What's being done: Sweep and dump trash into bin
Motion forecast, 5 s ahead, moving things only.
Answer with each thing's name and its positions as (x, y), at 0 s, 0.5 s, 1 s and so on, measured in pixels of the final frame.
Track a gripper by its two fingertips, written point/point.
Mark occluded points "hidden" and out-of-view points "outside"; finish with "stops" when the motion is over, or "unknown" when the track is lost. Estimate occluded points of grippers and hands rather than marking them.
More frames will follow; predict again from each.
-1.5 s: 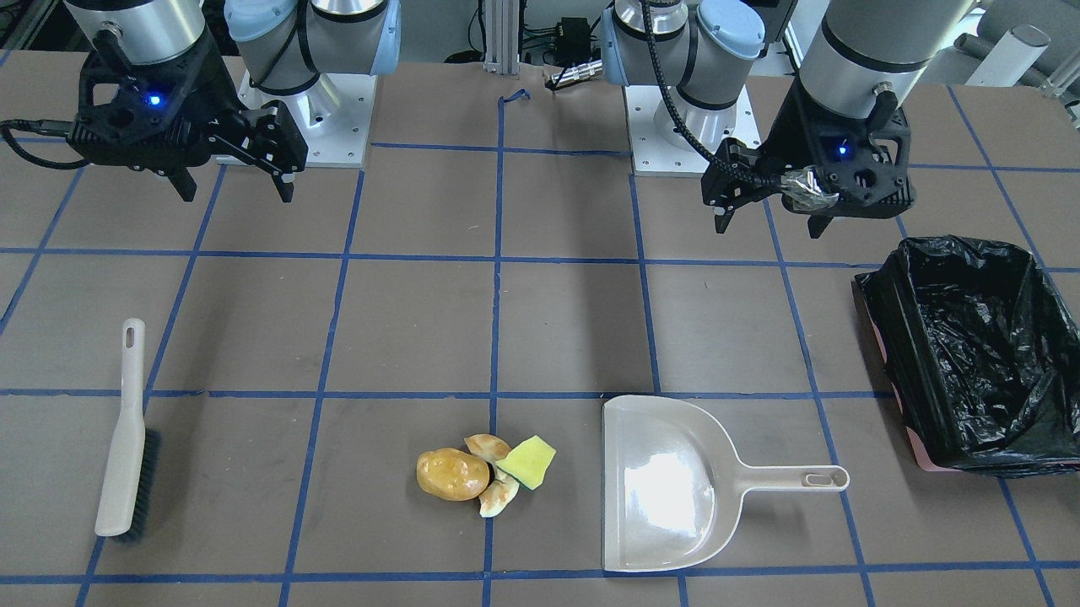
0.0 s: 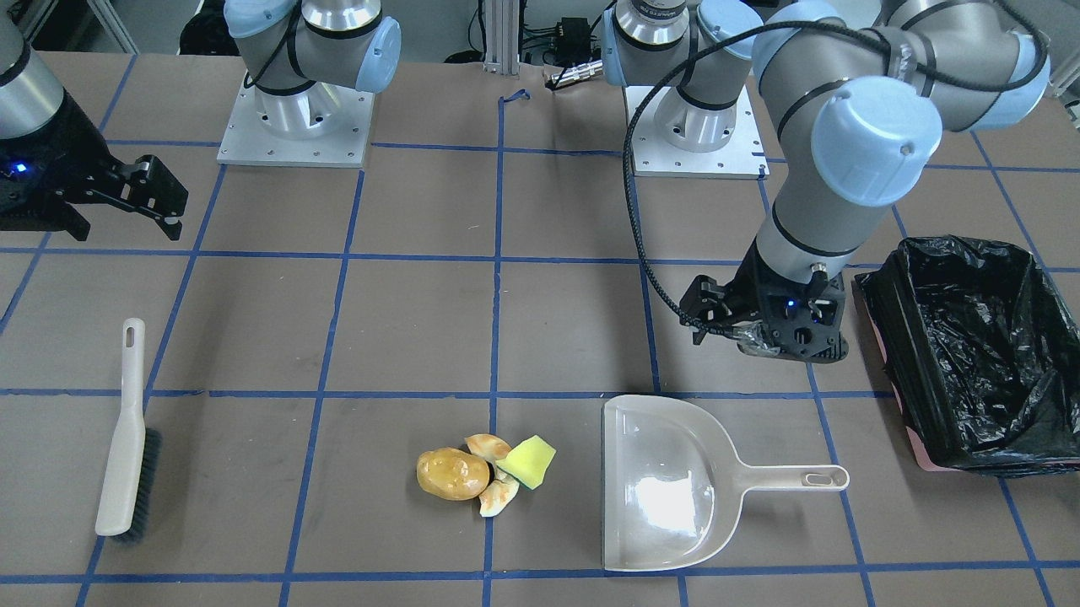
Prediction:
robot's left gripper: (772, 348)/(697, 339) (782, 417)/(714, 385) (794, 480)/(743, 424) (813, 515)/(781, 448) (802, 506)/(779, 439) (786, 503)/(772, 439) (782, 495)/(772, 453) (781, 490)/(776, 466) stops
robot's right gripper: (176, 237)/(91, 237) (133, 283)/(49, 290) (128, 326)/(49, 342) (153, 356)/(83, 374) (167, 364)/(100, 375) (168, 368)/(110, 374) (160, 363)/(106, 367) (160, 363)/(109, 367) (159, 360)/(120, 363) (157, 360)/(123, 363) (152, 358)/(134, 360)

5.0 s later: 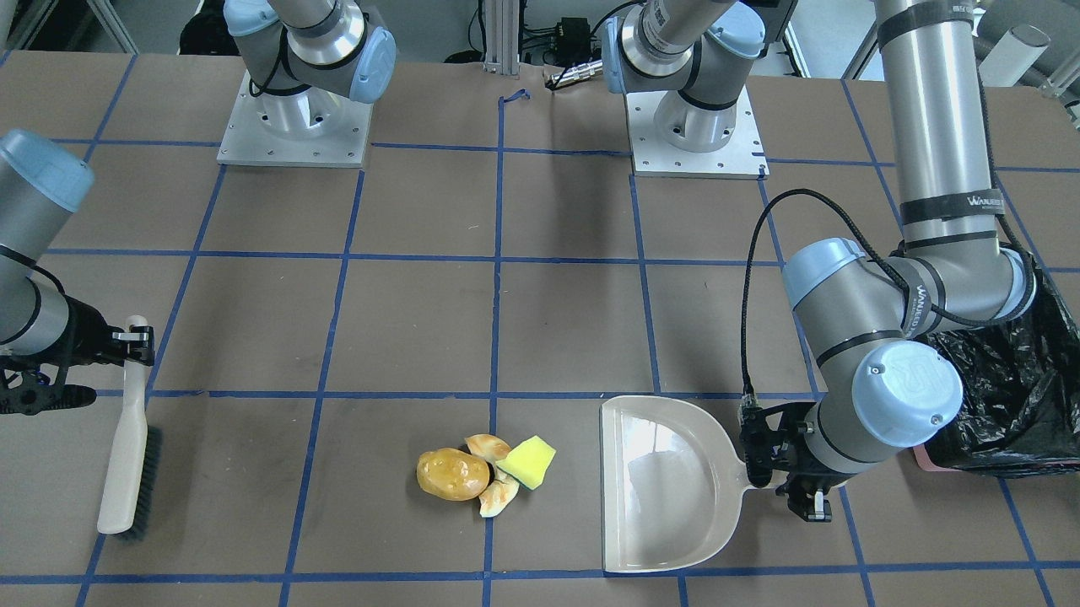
white hand brush: (130, 438) (180, 441) (229, 443) (308, 431) (355, 429) (385, 431) (415, 434) (457, 440) (505, 447) (553, 444) (599, 438)
golden oval bread roll: (452, 474) (452, 474) (452, 474) (452, 474) (456, 475) (462, 477) (467, 478) (500, 484) (547, 492) (588, 506) (624, 521)
small croissant: (494, 474) (494, 474) (494, 474) (494, 474) (497, 474) (502, 475) (506, 475) (536, 479) (579, 486) (614, 488) (646, 489)
yellow-green sponge: (526, 460) (526, 460) (526, 460) (526, 460) (528, 459) (531, 457) (534, 456) (560, 455) (599, 454) (622, 450) (640, 445)
robot's right gripper: (152, 359)/(133, 361) (160, 358)/(141, 359) (243, 363)/(225, 363) (339, 352)/(321, 351) (392, 338)/(375, 336) (417, 333)/(400, 331) (440, 343)/(423, 341) (485, 346)/(468, 343) (534, 354)/(518, 351) (584, 362)/(567, 359) (623, 354)/(606, 351)

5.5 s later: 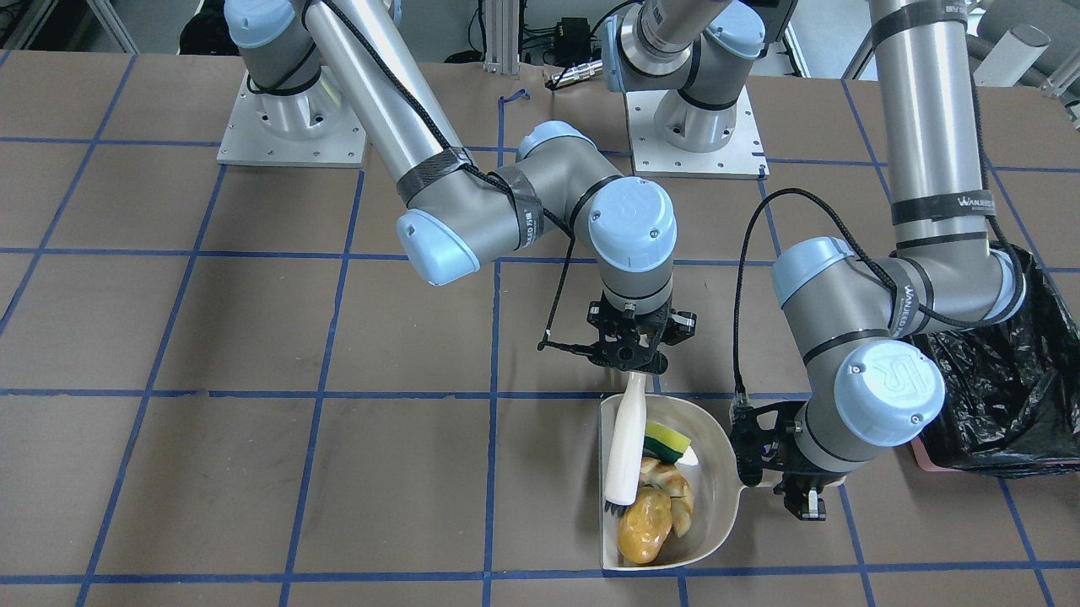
white hand brush: (628, 432) (570, 450) (503, 466) (301, 449) (126, 436) (123, 446) (120, 456) stops
white dustpan: (682, 482) (677, 482) (672, 481) (683, 467) (707, 450) (814, 412) (921, 374) (1013, 343) (1063, 327) hidden hidden
golden oval bread roll: (645, 526) (639, 526) (634, 525) (656, 513) (691, 497) (811, 456) (930, 415) (1029, 377) (1064, 362) (1019, 390) (975, 417)
small croissant: (670, 492) (663, 491) (657, 490) (673, 474) (702, 455) (811, 413) (921, 371) (1017, 335) (1058, 321) (1015, 347) (972, 372)
yellow-green sponge: (665, 442) (658, 443) (652, 442) (666, 427) (694, 408) (805, 370) (916, 332) (1014, 298) (1060, 291) (1028, 335) (997, 380)
robot's left gripper: (776, 489)/(773, 466) (775, 490)/(771, 466) (770, 489)/(765, 465) (767, 487)/(762, 462) (804, 454)/(796, 429) (877, 419)/(867, 393) (1016, 384)/(1004, 360) outside outside outside outside
robot's right gripper: (650, 343)/(633, 341) (627, 361)/(609, 358) (540, 369)/(521, 365) (323, 358)/(302, 356) (174, 345)/(154, 343) (163, 362)/(144, 362) (155, 379)/(136, 379) (156, 381)/(138, 381) (158, 381)/(140, 381) (159, 382)/(140, 382) (163, 379)/(97, 377)

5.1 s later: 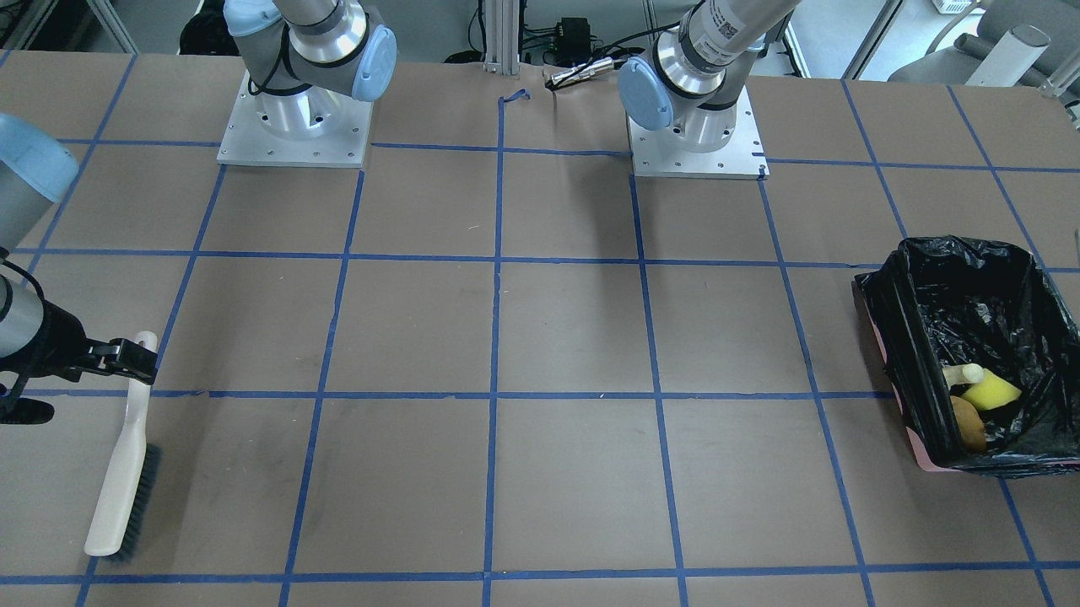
white dustpan: hidden (1066, 386) (961, 411) (844, 439) (727, 467) (705, 476) (699, 483) (698, 489) (699, 493) stops
robot's left gripper: outside outside outside (943, 479)/(936, 452) (824, 494)/(822, 469) (793, 490)/(791, 465) (793, 491)/(789, 467) (796, 495)/(792, 470) (798, 509)/(792, 476) (806, 498)/(790, 441) (842, 405)/(800, 347)
robot's right gripper: (154, 377)/(85, 375) (116, 350)/(37, 341) (205, 324)/(118, 314) (260, 309)/(171, 301) (230, 271)/(133, 261) (224, 269)/(126, 257) (229, 273)/(133, 261) (251, 264)/(162, 252) (260, 253)/(173, 243) (261, 249)/(174, 241) (265, 243)/(178, 236)

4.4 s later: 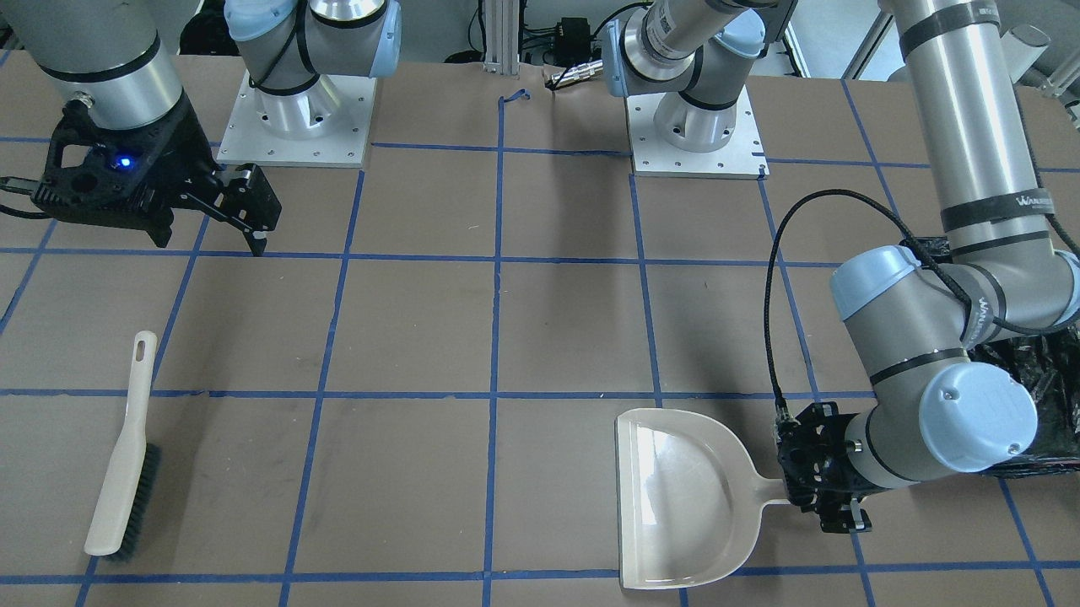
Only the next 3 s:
robot's left gripper: (804, 505)/(790, 449) (835, 426)/(799, 367) (863, 300)/(795, 253) (869, 240)/(787, 227) (826, 220)/(747, 223) (818, 218)/(741, 221) (816, 221)/(738, 222)

